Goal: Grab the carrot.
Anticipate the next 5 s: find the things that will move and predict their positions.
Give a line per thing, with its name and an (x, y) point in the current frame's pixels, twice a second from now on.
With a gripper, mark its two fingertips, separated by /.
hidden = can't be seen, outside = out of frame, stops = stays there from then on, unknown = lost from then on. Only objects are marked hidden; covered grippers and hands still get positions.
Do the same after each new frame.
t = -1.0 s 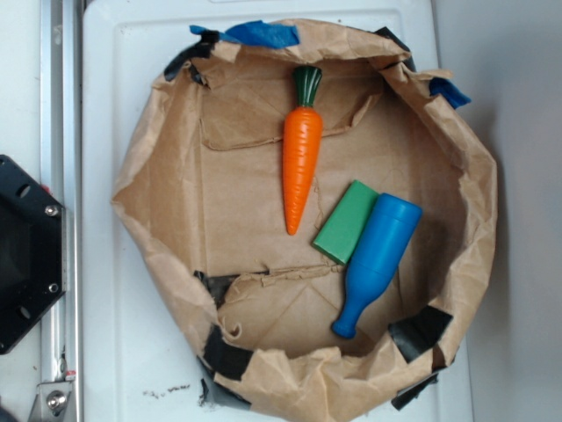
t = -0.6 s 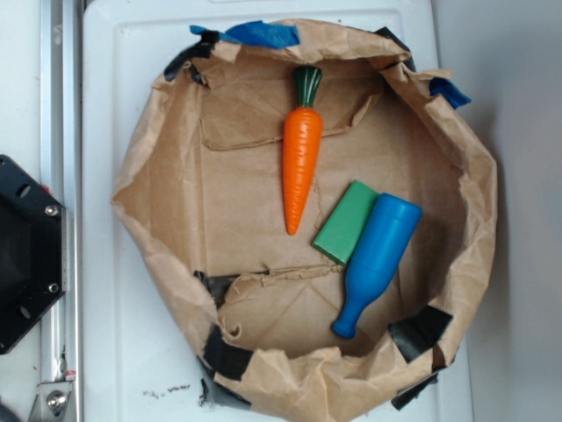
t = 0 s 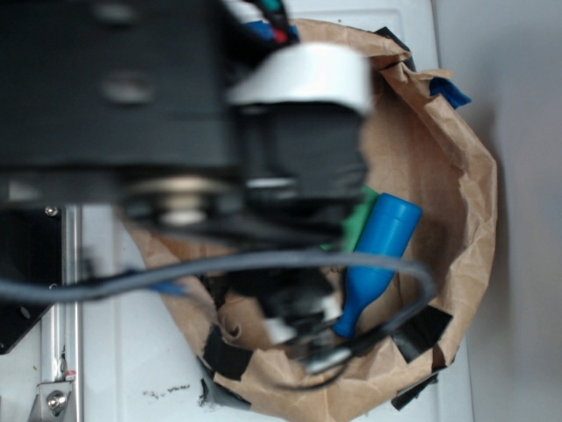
orange toy carrot: hidden (301, 148) (301, 148) (302, 147) (303, 147) (303, 147) (313, 144) (320, 145) (322, 145) (326, 147) (331, 156)
green block: (346, 222) (346, 222) (346, 222) (346, 221) (345, 221) (345, 221) (345, 221) (345, 221) (345, 221) (341, 225) (328, 238)
blue plastic bottle: (378, 259) (378, 259) (378, 259) (375, 261) (371, 263) (372, 264) (372, 265) (372, 265) (372, 265) (369, 272) (360, 293)
robot's right gripper: (246, 174)/(294, 277) (310, 160)/(377, 223) (306, 147)/(369, 196) (321, 144)/(384, 188) (285, 154)/(349, 203) (274, 136)/(343, 187) (288, 125)/(356, 165) (296, 115)/(362, 150) (297, 116)/(355, 151) (304, 121)/(351, 155) (307, 126)/(338, 185)

